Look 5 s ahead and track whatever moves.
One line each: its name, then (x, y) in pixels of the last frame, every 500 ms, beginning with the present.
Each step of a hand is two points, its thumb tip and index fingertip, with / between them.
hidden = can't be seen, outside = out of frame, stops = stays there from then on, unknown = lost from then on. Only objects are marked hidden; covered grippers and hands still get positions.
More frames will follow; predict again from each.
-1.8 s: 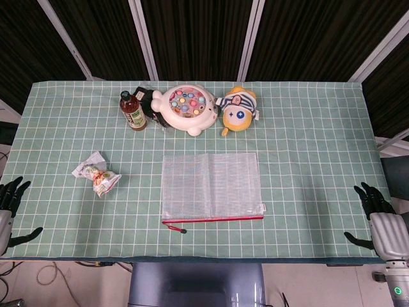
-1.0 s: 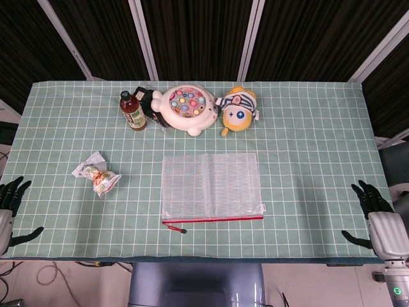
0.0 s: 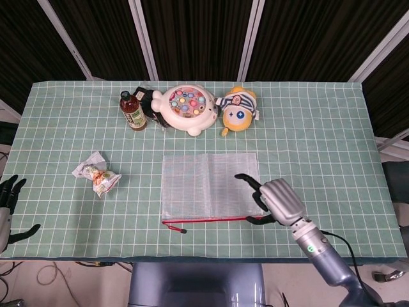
left robot hand: (40, 225)/(26, 180) (41, 226)/(28, 180) (43, 226)/(31, 180) (43, 225)/(31, 179) (43, 225)/(31, 179) (43, 224)/(31, 178) (43, 224)/(31, 178) (43, 224)/(31, 178) (43, 224)/(31, 178) (43, 223)/(31, 177) (59, 210)/(49, 163)
right robot hand: (247, 218)/(235, 176) (207, 229)/(196, 200) (183, 235)/(177, 217) (180, 236)/(176, 224) (179, 235)/(176, 226) (179, 234)/(177, 227) (179, 232)/(177, 228) (179, 233)/(178, 230) (179, 233)/(178, 230) (179, 227)/(177, 222) (181, 204)/(180, 199)

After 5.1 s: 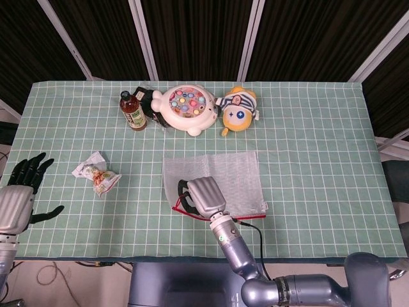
clear mesh pouch with red zipper: (215, 186) (216, 181) (216, 180) (216, 180) (216, 180) (216, 181) (216, 181) (216, 181) (216, 180) (217, 177) (208, 171)
left robot hand: (63, 207)/(53, 160) (107, 178)/(114, 148) (140, 178)/(148, 158) (159, 186)/(167, 171) (163, 188)/(170, 176) (170, 189)/(175, 178) (173, 187)/(175, 181) (173, 187)/(176, 182) (174, 183)/(177, 178) (176, 173)/(179, 168) (174, 162)/(176, 158)
right robot hand: (182, 198)/(180, 194) (175, 183)/(174, 178) (173, 182)/(172, 178) (173, 182)/(171, 178) (173, 183)/(171, 179) (173, 184)/(172, 180) (173, 184)/(172, 180) (174, 185)/(172, 181) (175, 184)/(174, 180) (180, 182)/(178, 178) (192, 180)/(191, 176)

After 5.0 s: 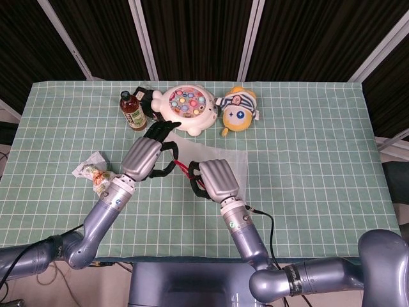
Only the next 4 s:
clear mesh pouch with red zipper: (208, 171) (199, 161) (194, 154) (200, 154) (213, 152) (216, 153) (225, 162) (227, 182) (227, 187)
left robot hand: (174, 162)/(176, 158) (174, 157)/(175, 153) (170, 148)/(171, 144) (164, 148)/(165, 144) (158, 150)/(160, 146) (156, 152)/(157, 146) (157, 161)/(159, 144) (145, 175)/(148, 147) (101, 204)/(106, 165)
right robot hand: (192, 180)/(191, 176) (200, 181)/(199, 177) (217, 175)/(216, 170) (248, 163)/(247, 158) (279, 153)/(279, 150) (292, 151)/(293, 144) (293, 156)/(300, 129) (293, 166)/(306, 122) (299, 199)/(308, 152)

